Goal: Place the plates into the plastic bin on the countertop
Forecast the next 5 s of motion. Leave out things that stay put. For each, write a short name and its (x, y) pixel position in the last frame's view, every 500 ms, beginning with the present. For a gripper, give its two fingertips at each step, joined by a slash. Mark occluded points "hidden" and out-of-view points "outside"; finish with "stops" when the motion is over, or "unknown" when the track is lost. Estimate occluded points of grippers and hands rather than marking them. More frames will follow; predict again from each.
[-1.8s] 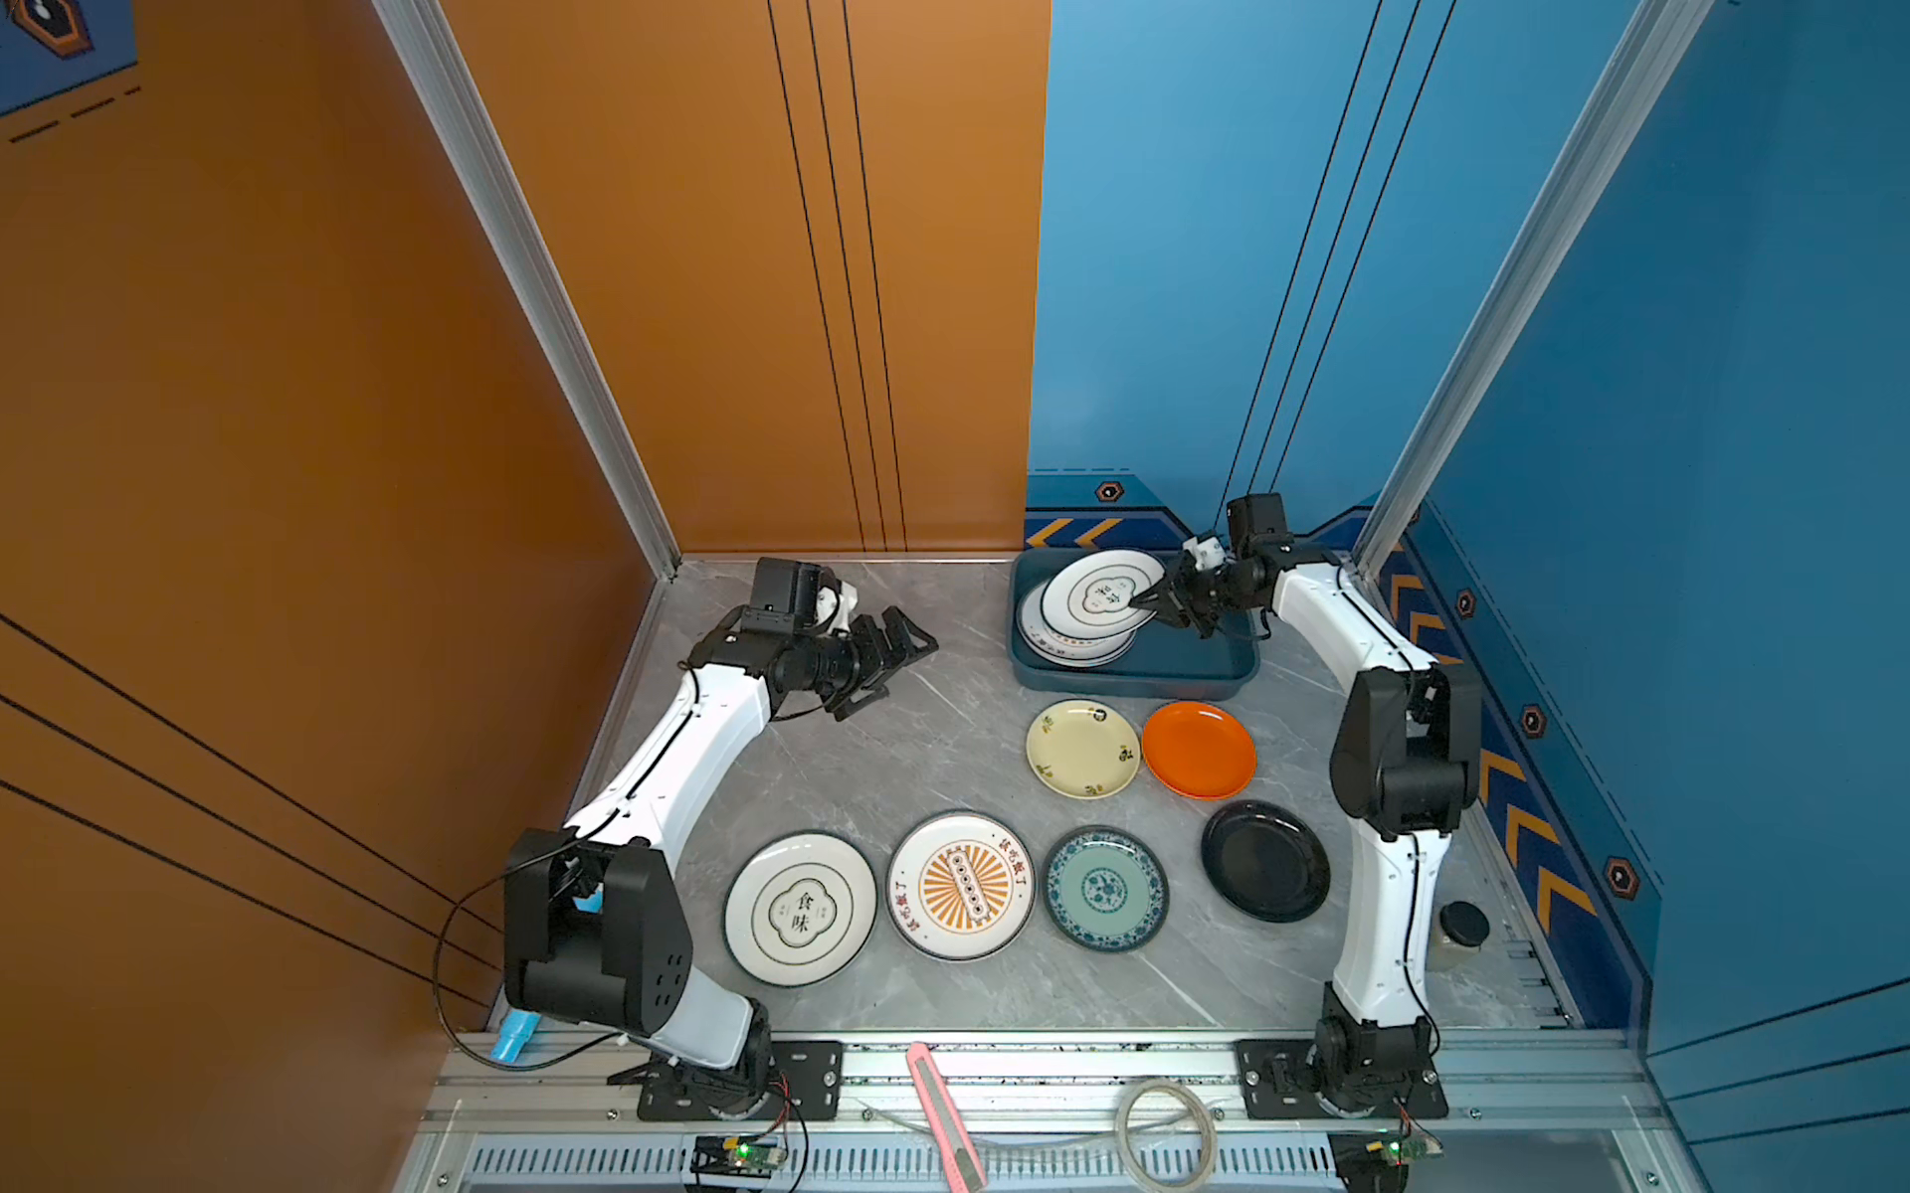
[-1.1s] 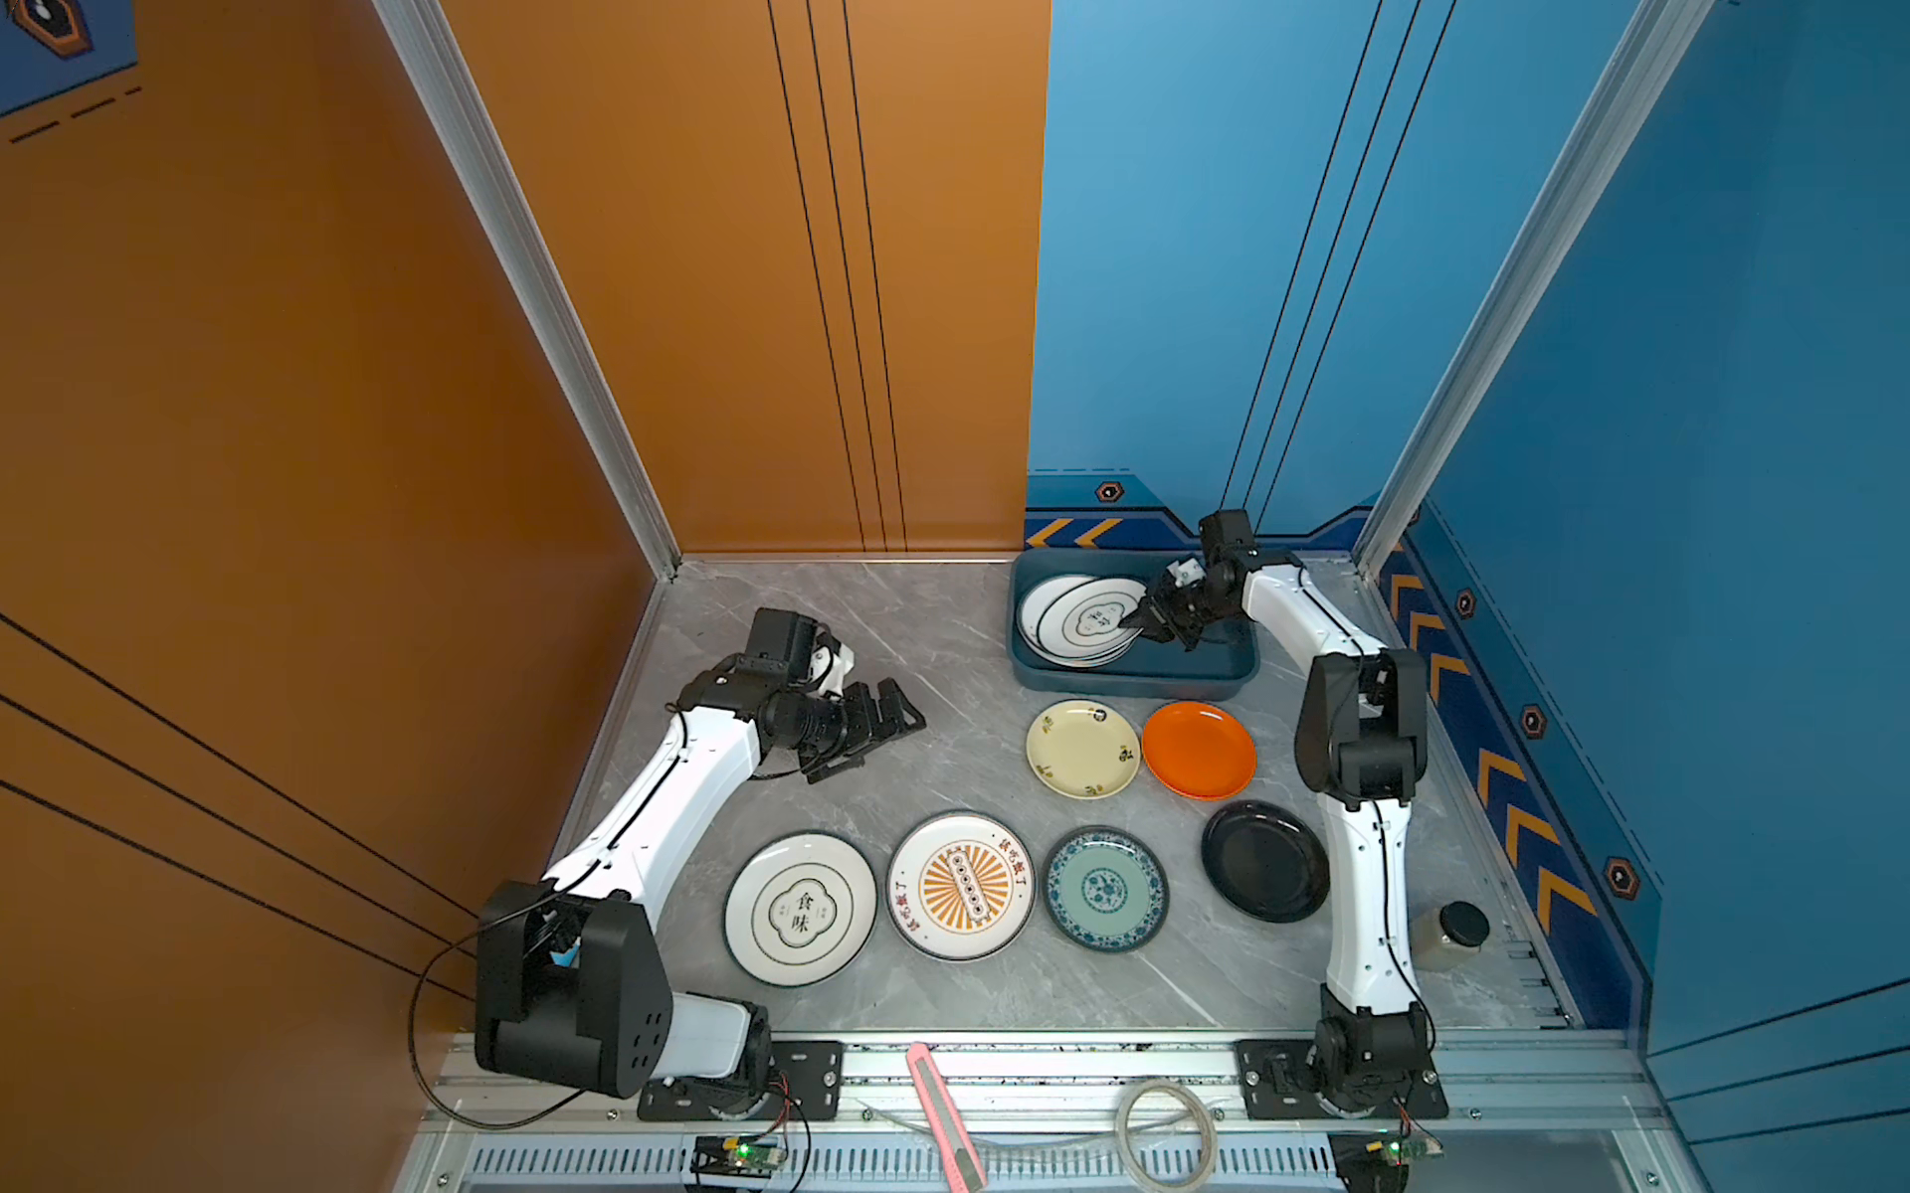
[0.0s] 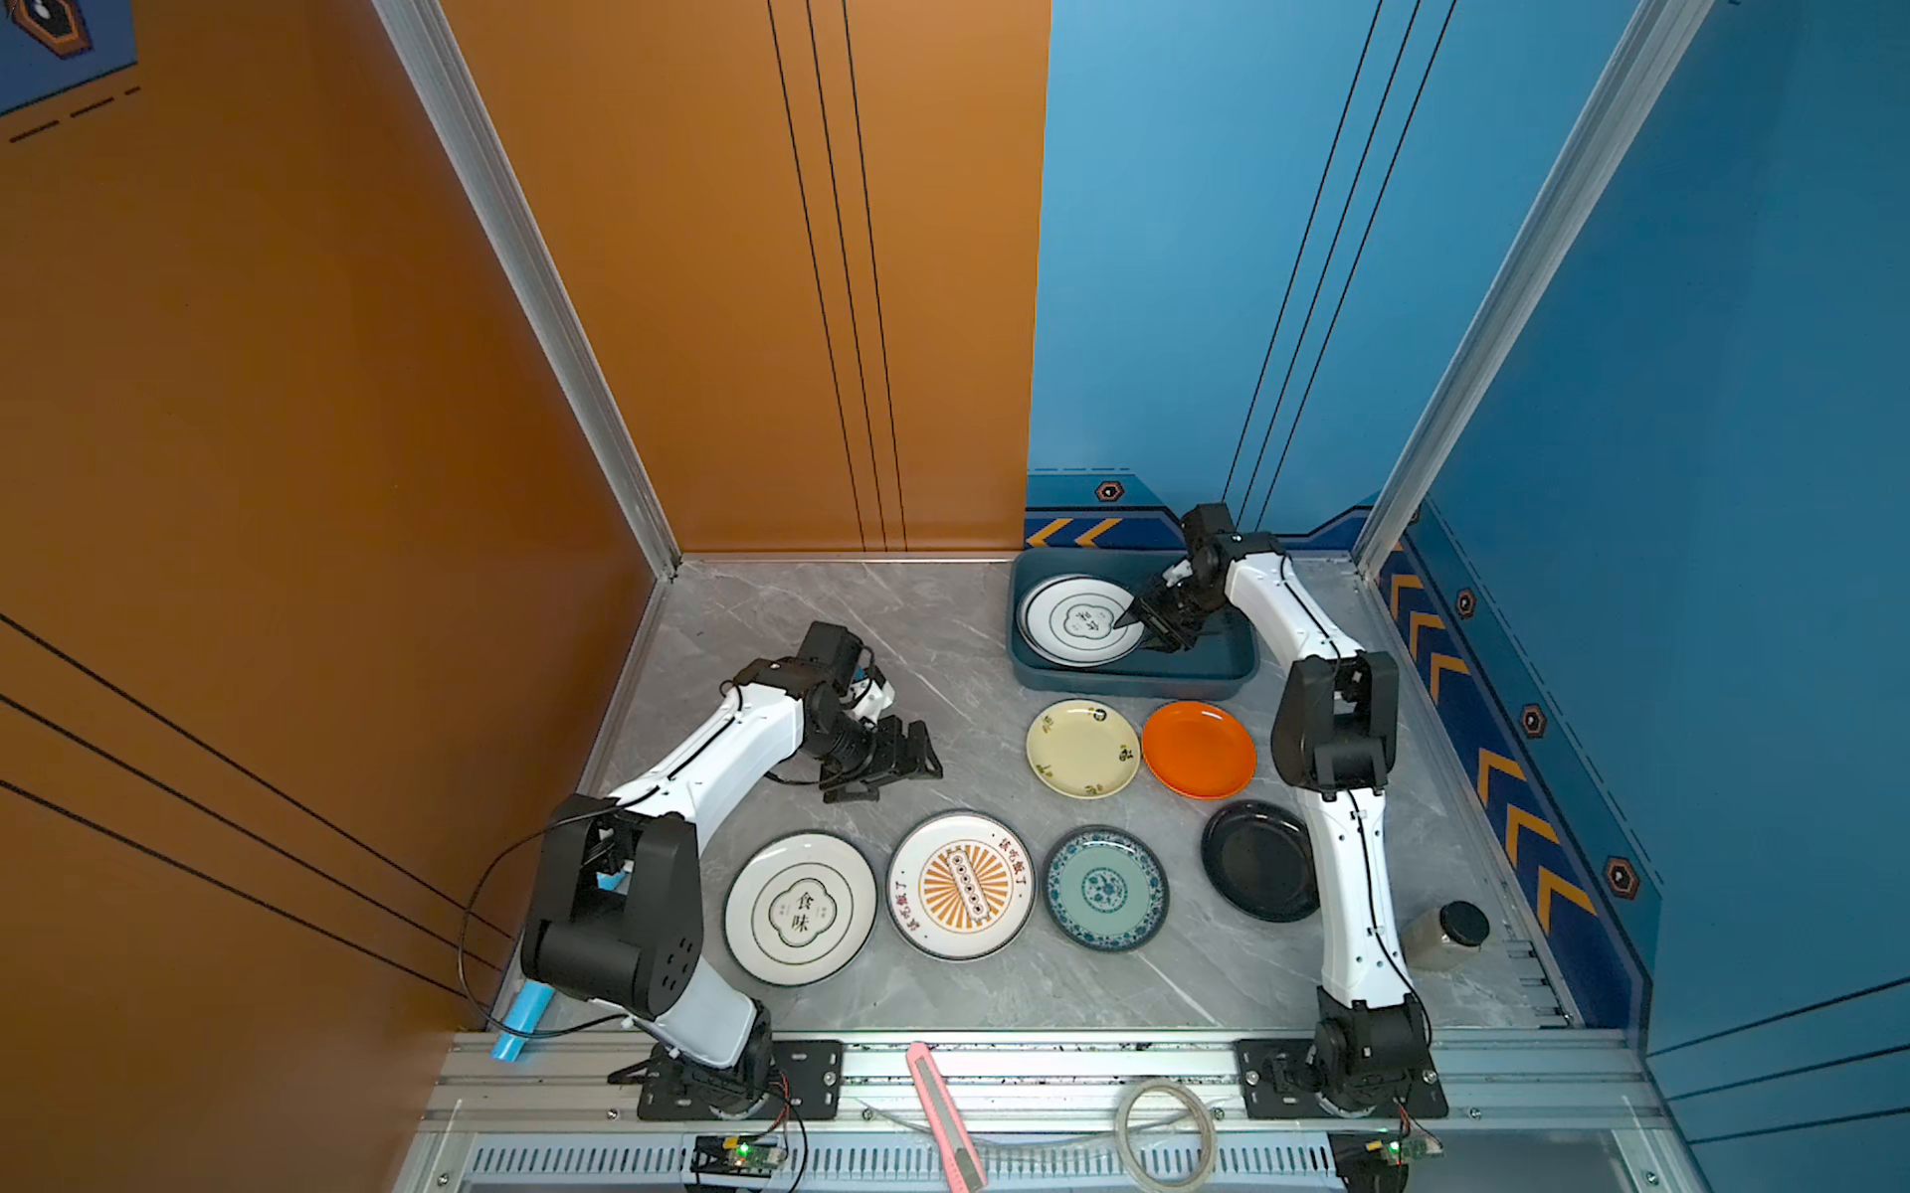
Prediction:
cream plate: (1080, 749) (1080, 749) (1080, 749) (1080, 749) (1082, 749) (1090, 749) (1070, 751) (1040, 728) (1035, 699) (1043, 676) (1051, 645)
robot's left gripper: (880, 793)/(940, 775) (887, 812)/(944, 802) (905, 800)/(955, 797) (993, 777)/(1032, 770) (1012, 760)/(1038, 750) (1034, 756)/(1044, 752) (1034, 749)/(1036, 748) (975, 732)/(977, 731) (976, 710)/(979, 708) (987, 678)/(990, 677) (1001, 647)/(1003, 646)
robot's right gripper: (1115, 626)/(1135, 644) (1115, 626)/(1137, 646) (1181, 589)/(1205, 611) (1196, 641)/(1220, 664) (1209, 646)/(1232, 670) (1219, 652)/(1241, 675) (1213, 647)/(1235, 671) (1150, 610)/(1171, 643) (1087, 619)/(1106, 649) (1067, 632)/(1082, 654) (1060, 648)/(1062, 652)

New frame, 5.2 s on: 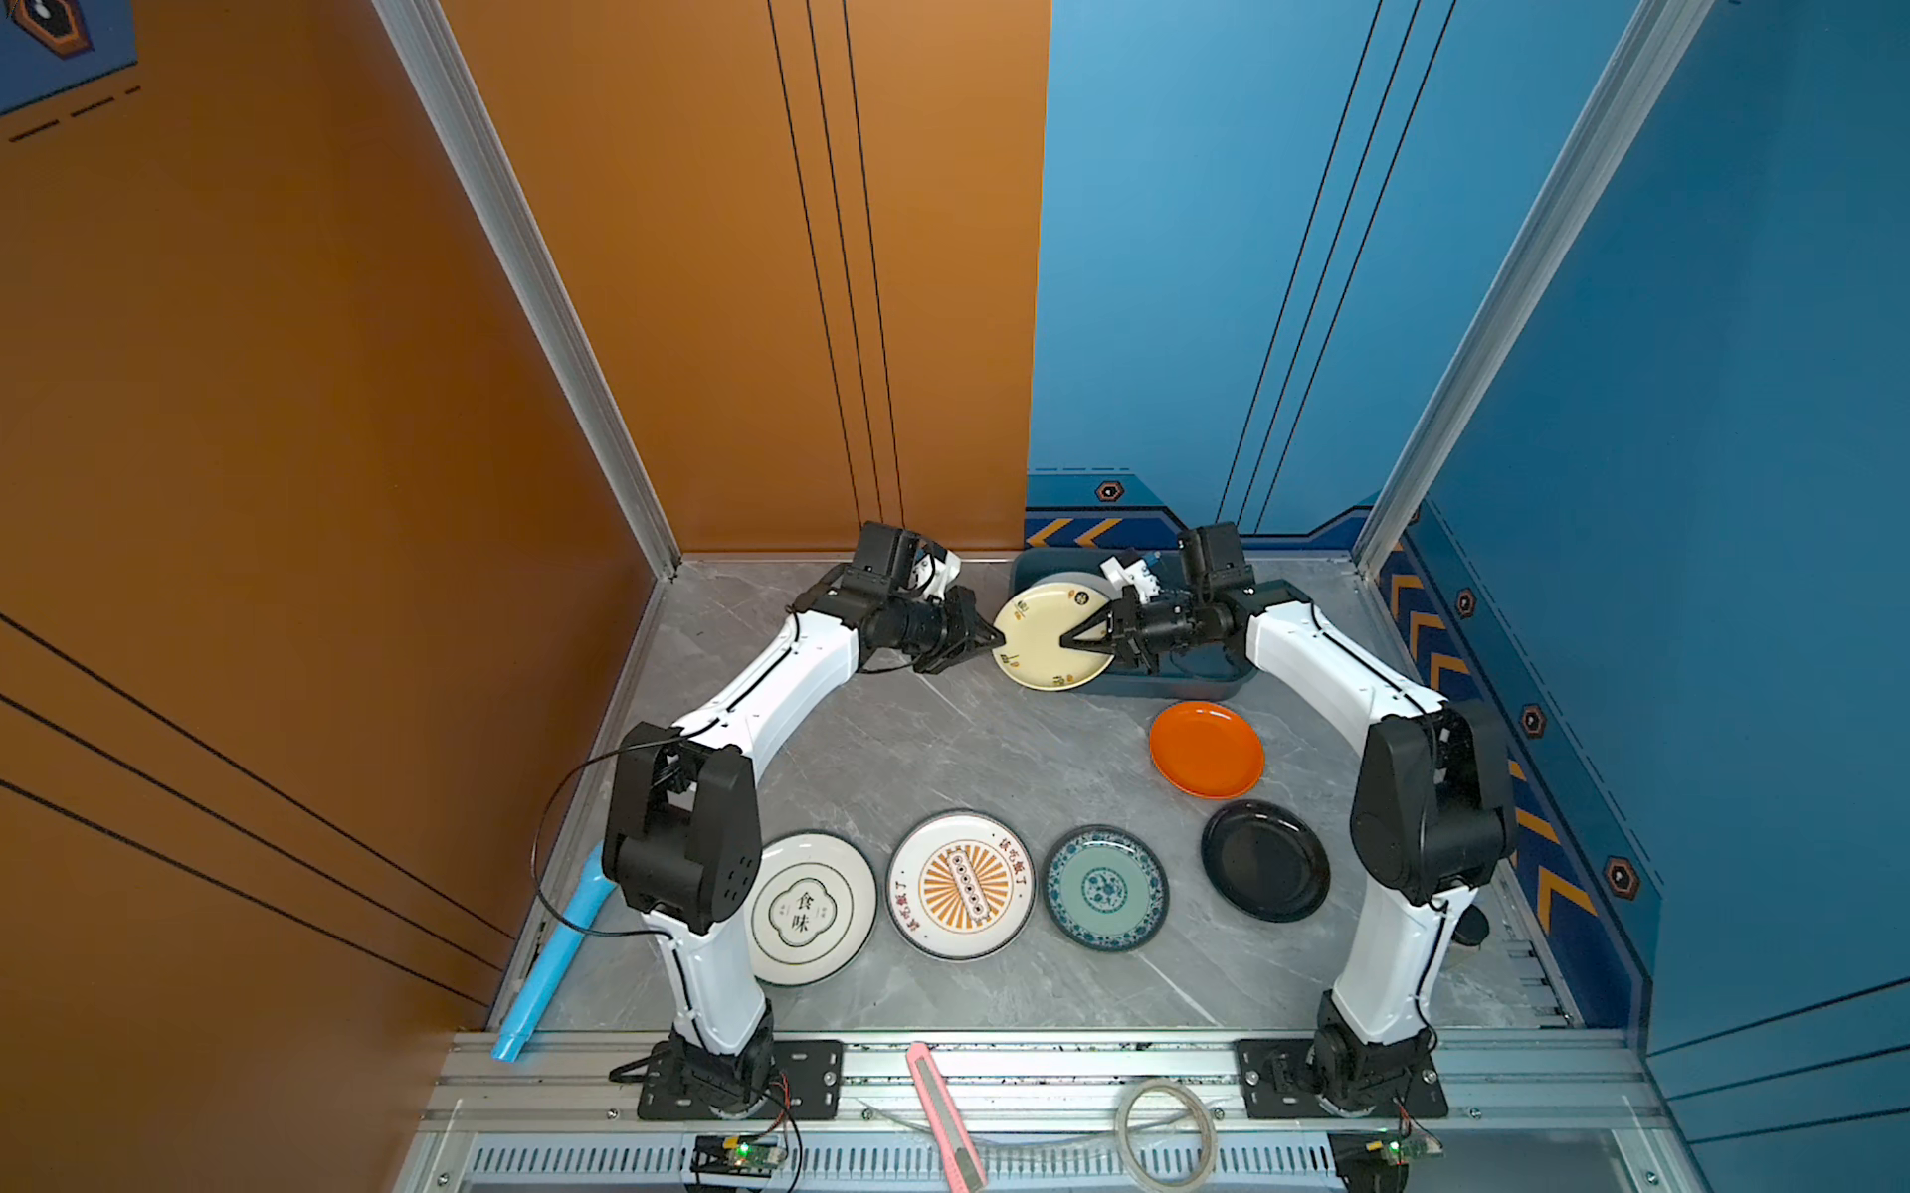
cream plate: (1054, 635) (1107, 596) (1191, 602) (1193, 625) (1191, 639) stops
robot's left gripper: (1003, 642)/(1005, 641) (997, 654)/(1030, 633) (972, 686)/(1022, 655) (952, 683)/(999, 651) (948, 696)/(1002, 664) (976, 688)/(1034, 657) (1042, 700)/(1101, 677) (1102, 755)/(1161, 741) (1140, 771)/(1175, 759) (1154, 764)/(1171, 758) (1158, 759)/(1163, 757)
robot's right gripper: (1061, 644)/(1064, 648) (1120, 606)/(1124, 610) (1205, 612)/(1210, 616) (1212, 628)/(1217, 632) (1205, 643)/(1210, 647) (1210, 647)/(1224, 657) (1222, 653)/(1237, 663) (1256, 605)/(1274, 618) (1277, 628)/(1295, 644) (1277, 636)/(1295, 653) (1276, 643)/(1294, 660)

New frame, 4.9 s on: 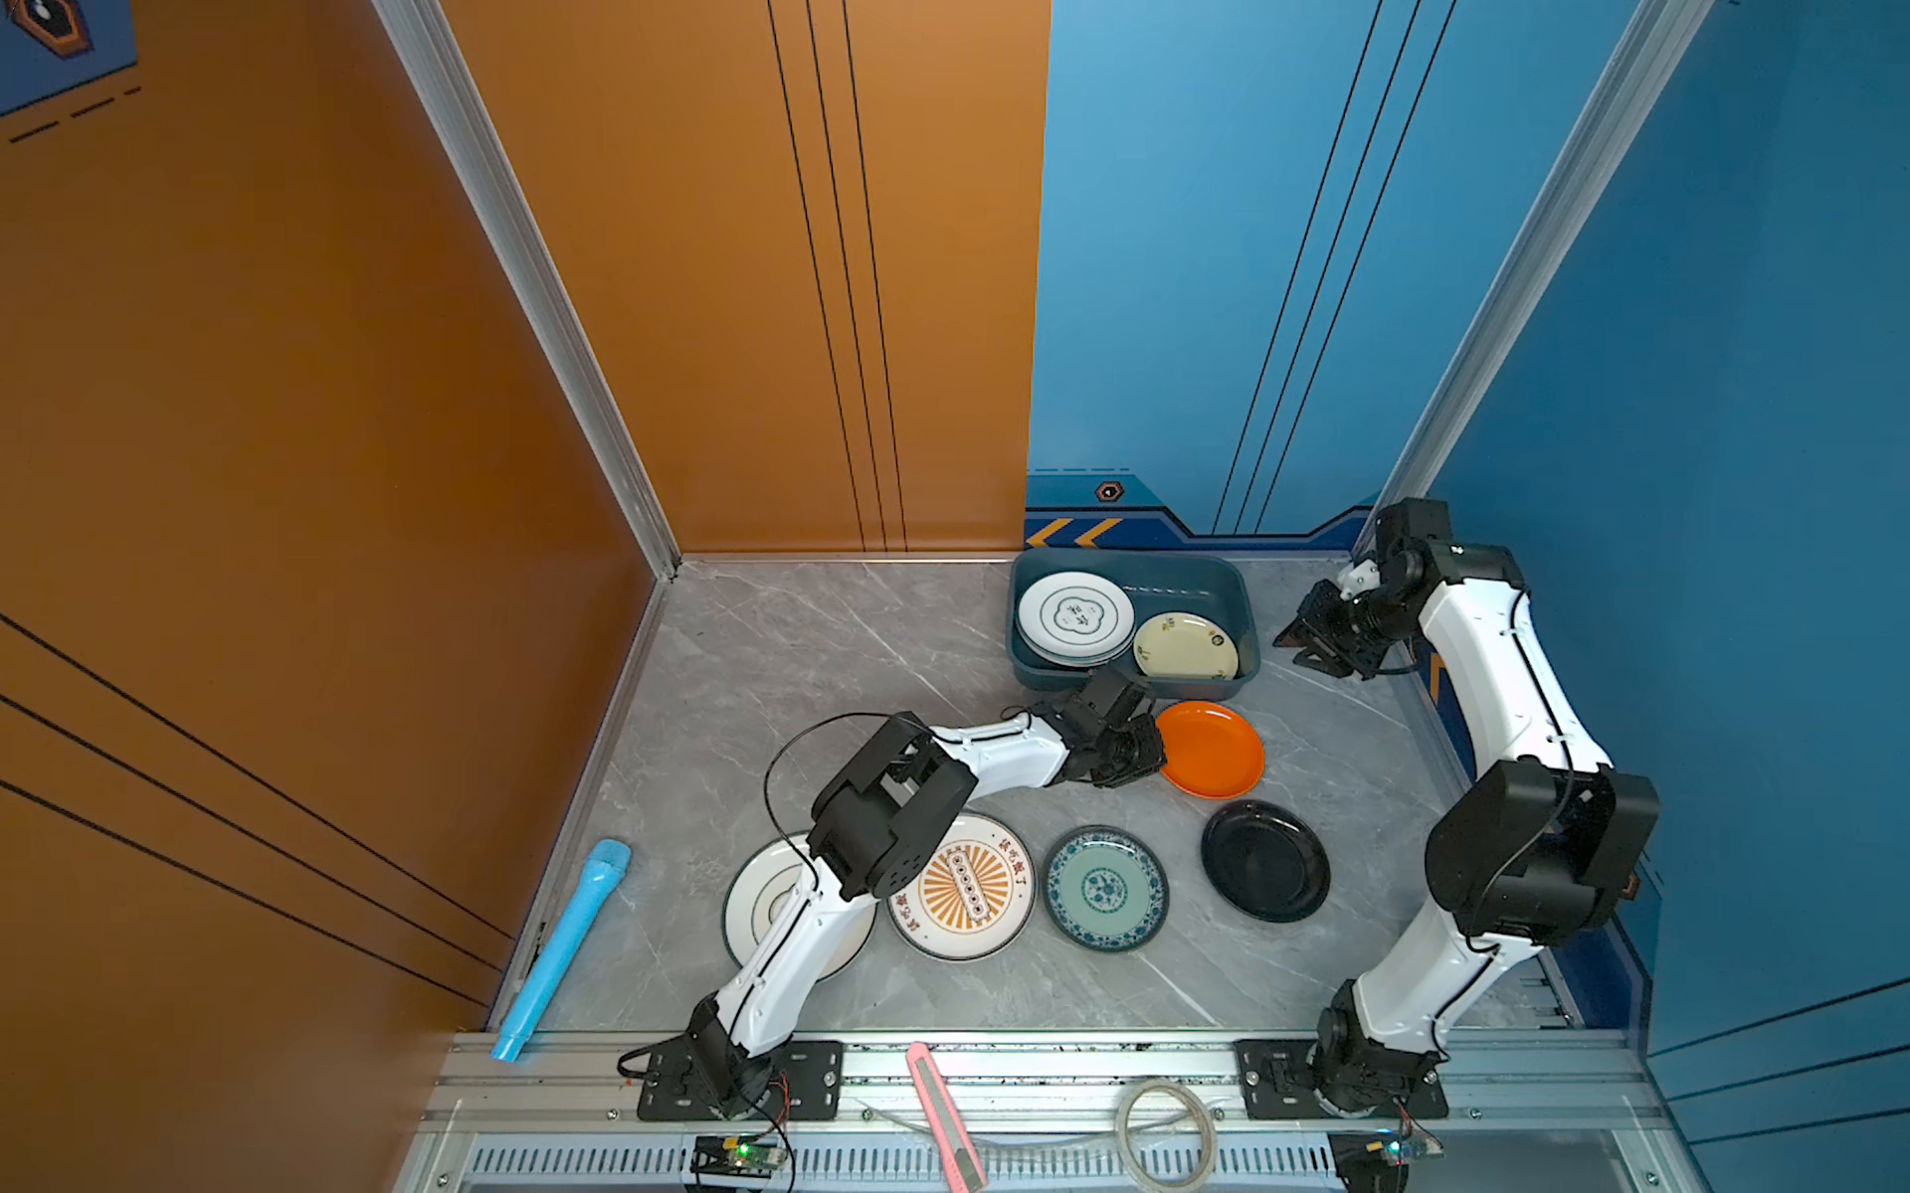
orange plate: (1206, 749) (1203, 755) (1145, 714) (1093, 659) (1077, 623) (1079, 616) (1092, 619) (1165, 605) (1186, 620) (1188, 634) (1188, 644)
robot's left gripper: (1158, 759)/(1165, 757) (1151, 757)/(1154, 756) (1069, 731)/(1072, 729) (1033, 671)/(1035, 669) (1035, 636)/(1037, 634) (1034, 627)/(1036, 626) (1014, 640)/(1039, 620) (972, 652)/(1026, 620) (965, 702)/(1024, 679) (988, 731)/(1050, 726) (1007, 756)/(1066, 760)
robot's right gripper: (1276, 642)/(1295, 659) (1271, 654)/(1290, 671) (1214, 618)/(1246, 650) (1126, 579)/(1154, 608) (1090, 588)/(1111, 613) (1093, 603)/(1098, 610) (1092, 611)/(1095, 615) (1197, 599)/(1202, 604) (1214, 610)/(1219, 614) (1208, 628)/(1213, 632) (1208, 638)/(1217, 645)

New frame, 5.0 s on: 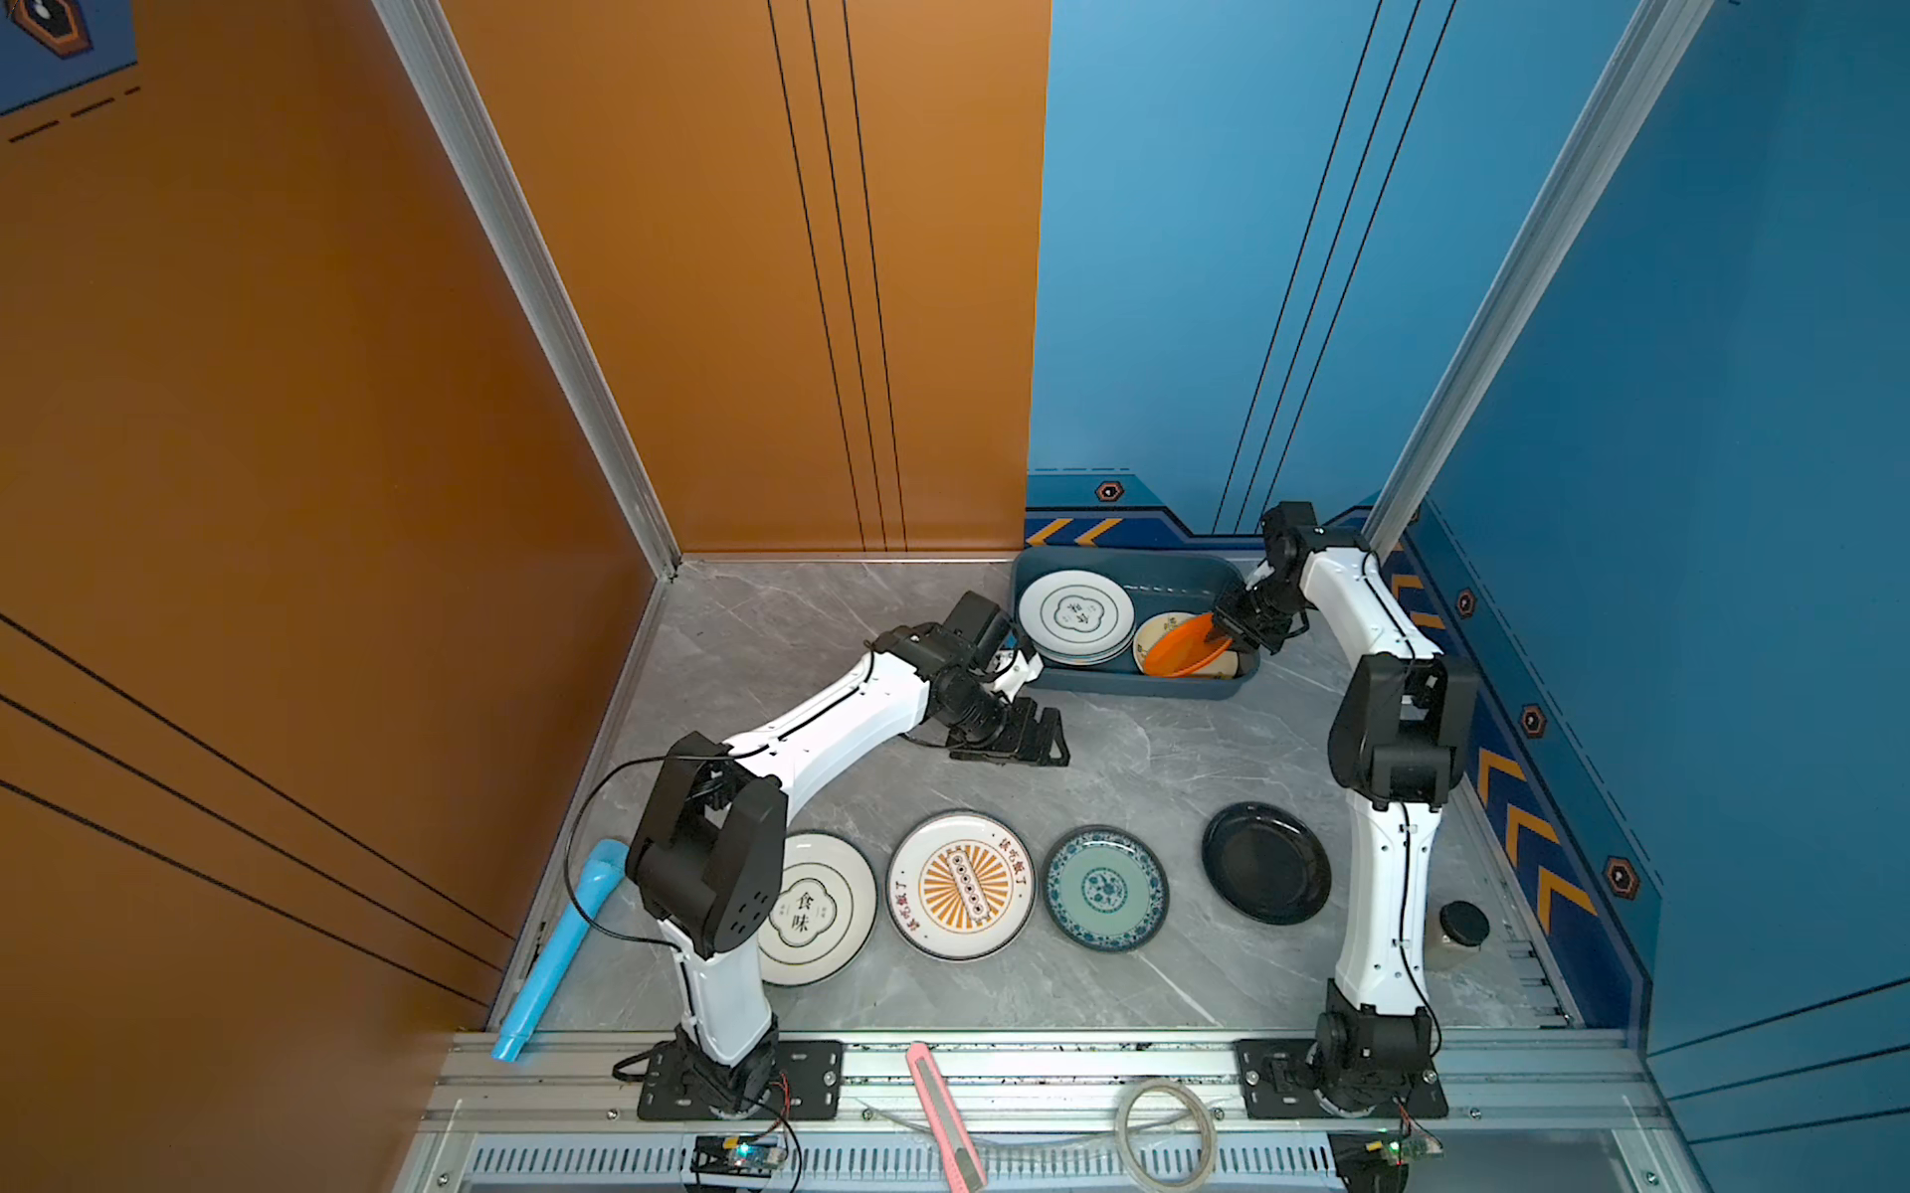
teal patterned plate: (1104, 889) (1104, 889) (1104, 889) (1104, 889) (1104, 889) (1104, 889) (1104, 889) (1108, 886) (1112, 883) (1117, 815) (1122, 740)
robot's left gripper: (1007, 757)/(1066, 761) (1019, 758)/(1075, 763) (1016, 766)/(1070, 776) (1015, 776)/(1067, 789) (1033, 810)/(1076, 829) (1043, 836)/(1073, 851) (1052, 847)/(1072, 858) (1057, 850)/(1067, 856) (1069, 847)/(1072, 848) (1061, 817)/(1063, 818) (1070, 715)/(1072, 715)
robot's right gripper: (1208, 639)/(1218, 646) (1224, 646)/(1240, 657) (1225, 643)/(1245, 658) (1238, 647)/(1260, 662) (1248, 623)/(1273, 639) (1248, 673)/(1273, 691) (1251, 686)/(1277, 703) (1253, 690)/(1278, 708) (1253, 688)/(1279, 706) (1227, 657)/(1261, 688) (1175, 627)/(1205, 663)

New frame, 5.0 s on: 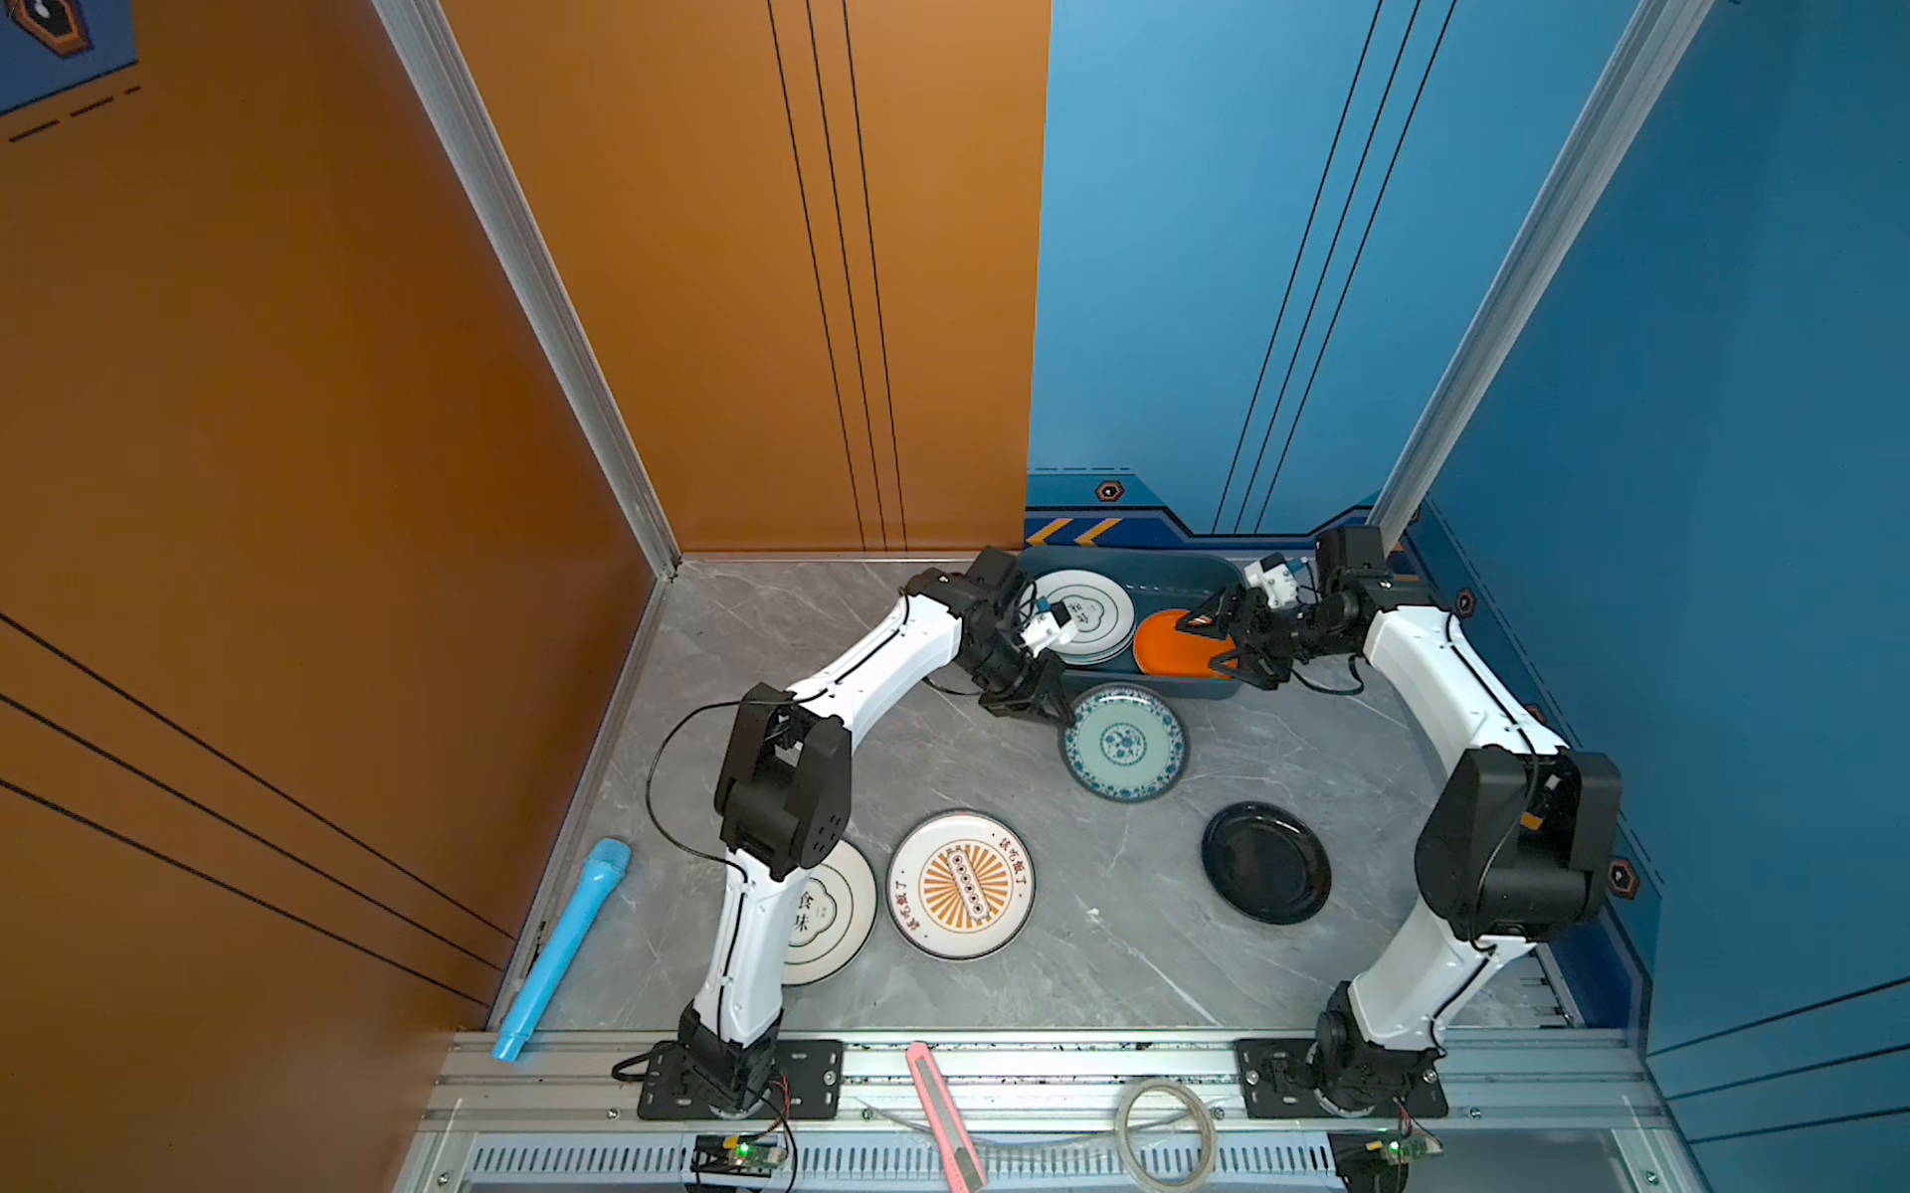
teal patterned plate: (1122, 743) (1125, 706) (1129, 668) (1129, 643) (1142, 638) (1207, 614) (1203, 629) (1203, 640) (1198, 644) stops
robot's left gripper: (1069, 723)/(1072, 723) (1074, 663)/(1076, 662) (1082, 642)/(1084, 641) (1081, 643)/(1083, 641) (1052, 661)/(1101, 638) (1008, 658)/(1075, 651) (1005, 689)/(1072, 687) (1045, 707)/(1109, 710) (1062, 722)/(1125, 728) (1070, 730)/(1131, 738) (1086, 748)/(1146, 759)
robot's right gripper: (1178, 626)/(1209, 663) (1142, 626)/(1168, 657) (1140, 639)/(1149, 650) (1141, 643)/(1145, 647) (1147, 641)/(1151, 645) (1226, 617)/(1231, 621) (1219, 632)/(1225, 636) (1216, 642)/(1222, 646) (1214, 644)/(1234, 657) (1220, 654)/(1242, 667) (1237, 646)/(1261, 659)

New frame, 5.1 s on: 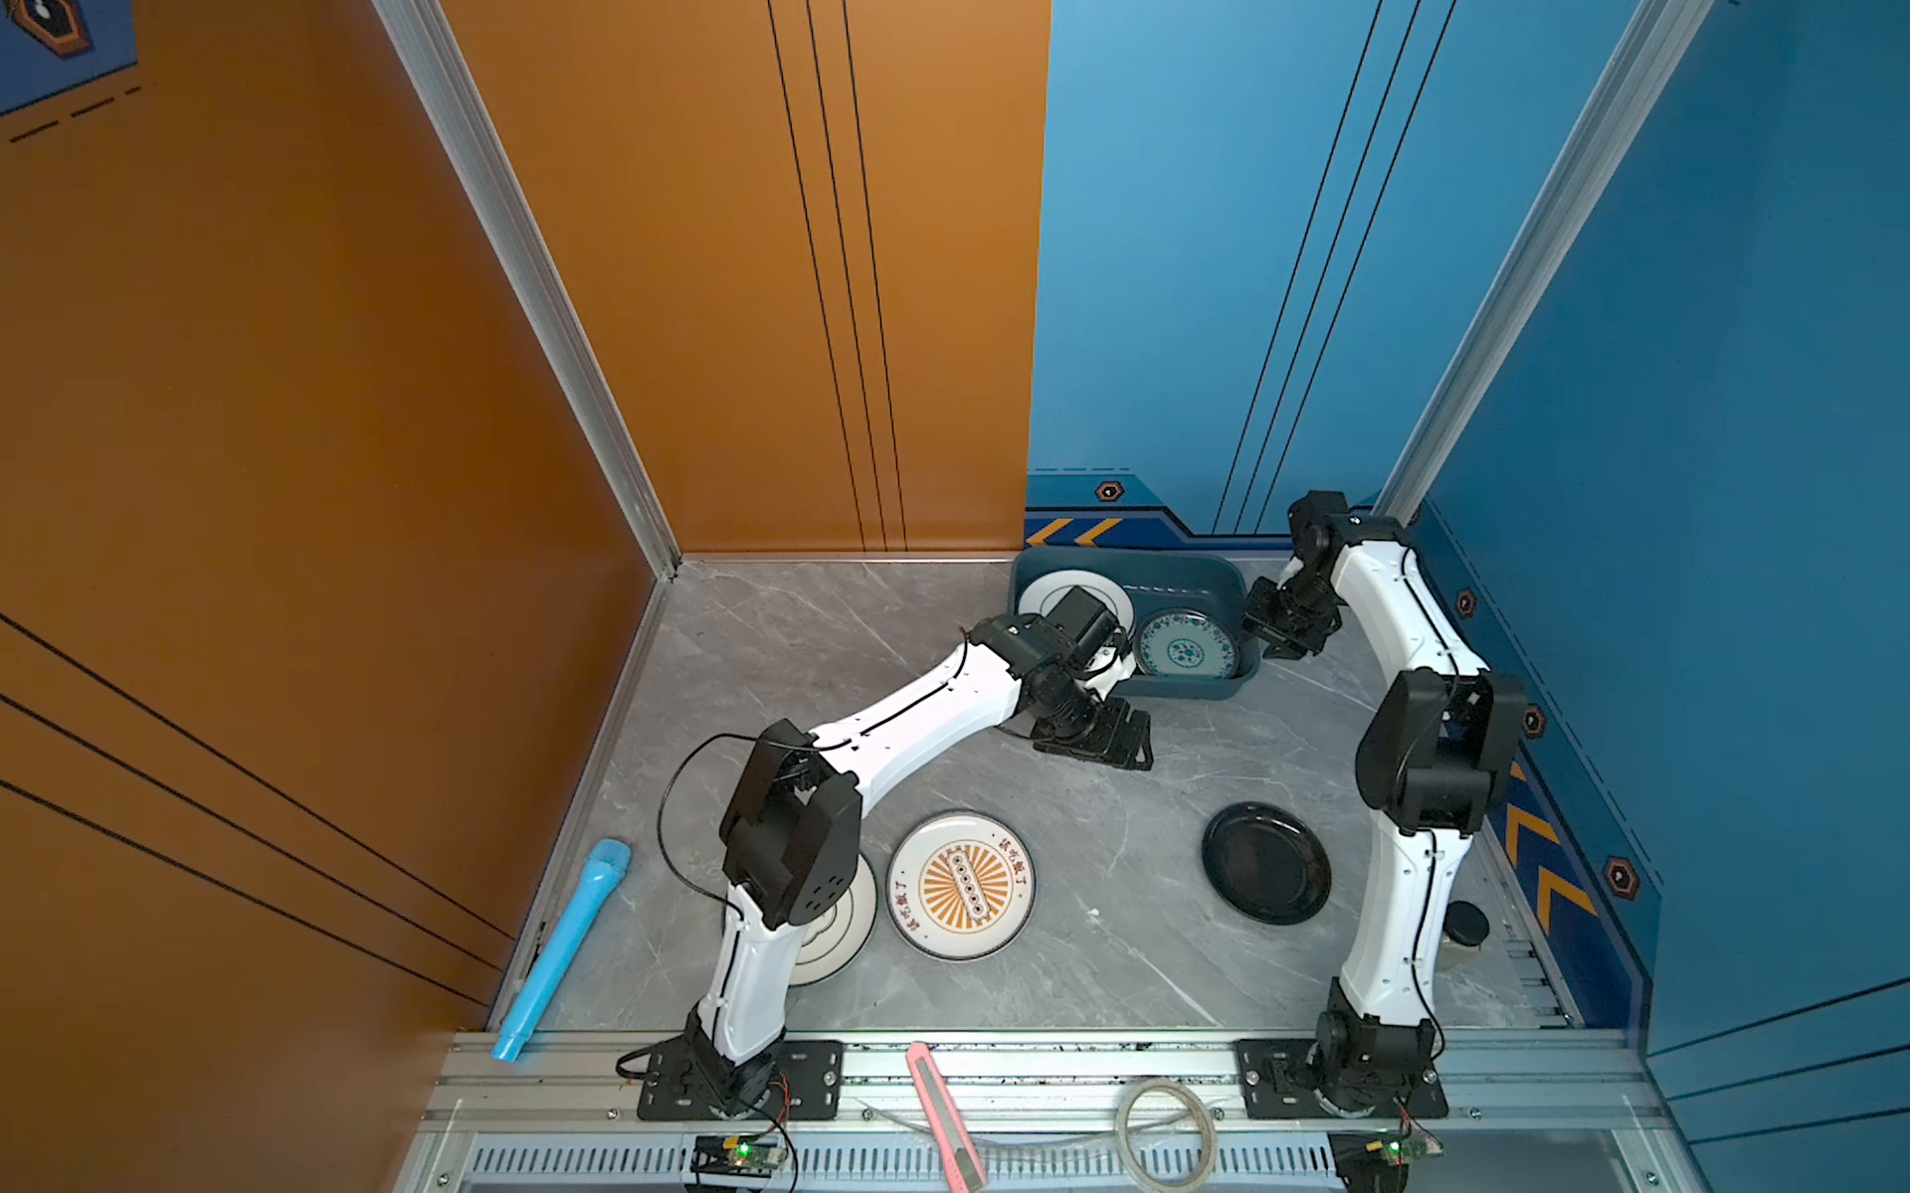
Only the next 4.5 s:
black plate: (1265, 862) (1265, 862) (1265, 862) (1265, 862) (1266, 865) (1261, 879) (1227, 892) (1142, 765) (1094, 692) (1101, 663)
robot's left gripper: (1091, 754)/(1151, 766) (1159, 802)/(1214, 815) (1181, 821)/(1228, 824) (1203, 832)/(1234, 834) (1206, 847)/(1219, 848) (1216, 858)/(1218, 859) (1172, 861)/(1174, 861) (1092, 749)/(1094, 749) (1039, 679)/(1041, 679) (1047, 662)/(1049, 661)
robot's right gripper: (1241, 641)/(1265, 654) (1273, 613)/(1300, 631) (1281, 655)/(1307, 676) (1276, 657)/(1302, 678) (1266, 661)/(1292, 682) (1257, 673)/(1284, 693) (1253, 672)/(1280, 692) (1203, 626)/(1235, 659) (1154, 607)/(1180, 641) (1126, 626)/(1151, 655)

